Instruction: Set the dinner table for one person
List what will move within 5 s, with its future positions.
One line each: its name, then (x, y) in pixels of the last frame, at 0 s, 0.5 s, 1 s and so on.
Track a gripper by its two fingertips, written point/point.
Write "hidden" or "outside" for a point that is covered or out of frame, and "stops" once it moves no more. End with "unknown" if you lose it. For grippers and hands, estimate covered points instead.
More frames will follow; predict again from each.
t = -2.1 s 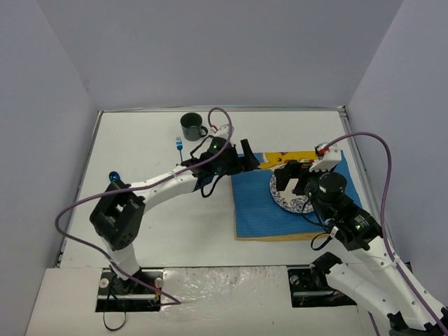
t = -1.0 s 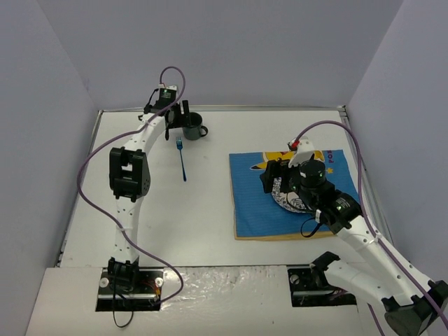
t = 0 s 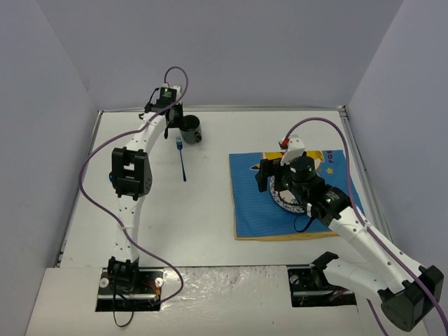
dark green mug: (190, 129) (210, 139) (217, 147) (220, 150) (225, 154) (269, 142) (316, 135) (329, 142) (332, 154) (335, 153) (335, 155)
robot's left gripper: (183, 126)/(184, 126) (203, 126)/(203, 126) (207, 142)/(208, 143) (209, 141)/(209, 142) (197, 139)/(211, 140) (148, 151)/(174, 149) (138, 177)/(164, 177) (133, 179)/(159, 180) (130, 182)/(157, 182) stops
robot's right gripper: (256, 177)/(280, 171) (231, 168)/(251, 159) (219, 160)/(234, 153) (223, 160)/(227, 158) (230, 164)/(231, 163) (275, 153)/(277, 152) (321, 146)/(323, 146) (338, 151)/(340, 151) (335, 163)/(337, 163) (337, 162)/(339, 162) (336, 165)/(347, 164)

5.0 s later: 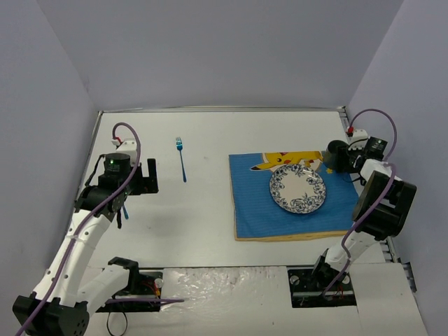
blue fork: (181, 160) (181, 160) (181, 160) (181, 160) (181, 160) (181, 160) (186, 163) (222, 181) (249, 197) stops
robot's left gripper: (129, 182)/(155, 181) (128, 182)/(154, 181) (129, 185)/(155, 180) (155, 161)/(178, 156) (172, 156)/(186, 154) (180, 156)/(183, 156) (183, 161)/(183, 161) (233, 179)/(233, 179) (251, 191)/(251, 191) stops
robot's right gripper: (336, 165)/(349, 164) (330, 135)/(356, 134) (266, 142)/(289, 139) (252, 168)/(275, 162) (255, 173)/(277, 166) (256, 176)/(279, 169) (257, 176)/(280, 169) (278, 173)/(303, 169) (287, 177)/(313, 174) stops

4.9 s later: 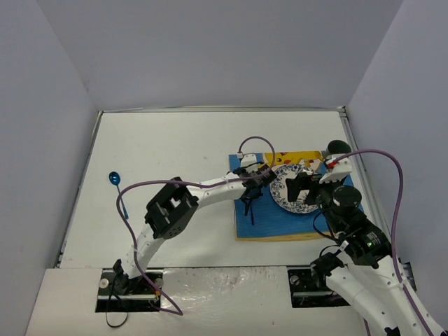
blue spoon: (119, 194) (119, 194) (119, 194) (119, 194) (119, 194) (119, 194) (119, 194) (123, 195) (132, 184) (159, 164) (202, 170)
robot's left gripper: (251, 193)/(251, 193) (244, 193)/(254, 192) (179, 160)/(201, 152) (103, 178)/(119, 164) (101, 180)/(114, 169) (105, 179)/(115, 173) (112, 176)/(117, 173) (117, 177)/(118, 176) (120, 176)/(120, 176) (151, 135)/(151, 135) (197, 145)/(197, 145)
robot's right gripper: (286, 179)/(313, 176) (285, 180)/(312, 177) (277, 183)/(301, 176) (256, 185)/(277, 175) (250, 191)/(267, 178) (248, 192)/(265, 179) (248, 193)/(264, 179) (248, 193)/(264, 179) (248, 193)/(265, 179) (244, 181)/(262, 172) (220, 172)/(239, 163)

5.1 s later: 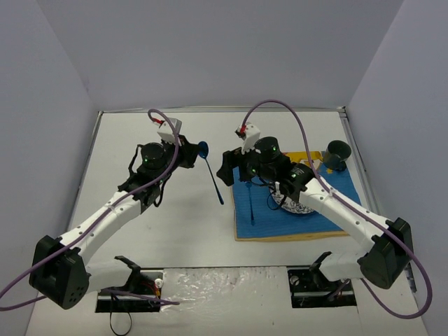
blue spoon: (211, 171) (216, 175) (219, 174) (225, 174) (273, 173) (310, 175) (323, 182) (337, 192) stops
robot's left gripper: (199, 145)/(199, 145) (208, 150)/(208, 150) (208, 148)/(208, 148) (200, 150)/(214, 153) (170, 154)/(194, 156) (146, 172)/(170, 174) (145, 180)/(169, 183) (144, 183)/(168, 186) stops
robot's right gripper: (218, 173)/(235, 164) (212, 172)/(219, 168) (215, 170)/(215, 170) (222, 169)/(222, 169) (269, 168)/(269, 168) (305, 165)/(305, 165) (320, 175)/(320, 175) (335, 186)/(335, 186) (338, 189)/(338, 189) (337, 188)/(338, 188) (336, 186)/(340, 186)

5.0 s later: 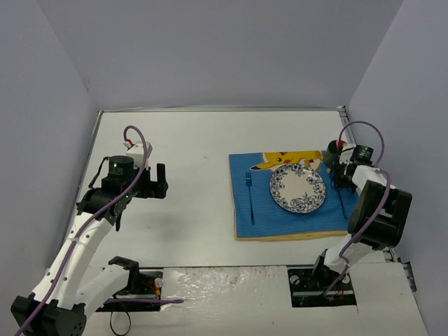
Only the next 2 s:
robot's left gripper: (142, 183)/(166, 186) (139, 182)/(163, 184) (111, 172)/(141, 170) (91, 191)/(122, 186) (97, 195)/(127, 190)
robot's right gripper: (336, 185)/(341, 185) (350, 146)/(374, 149) (363, 145)/(402, 151) (365, 183)/(401, 192) (358, 186)/(391, 196)

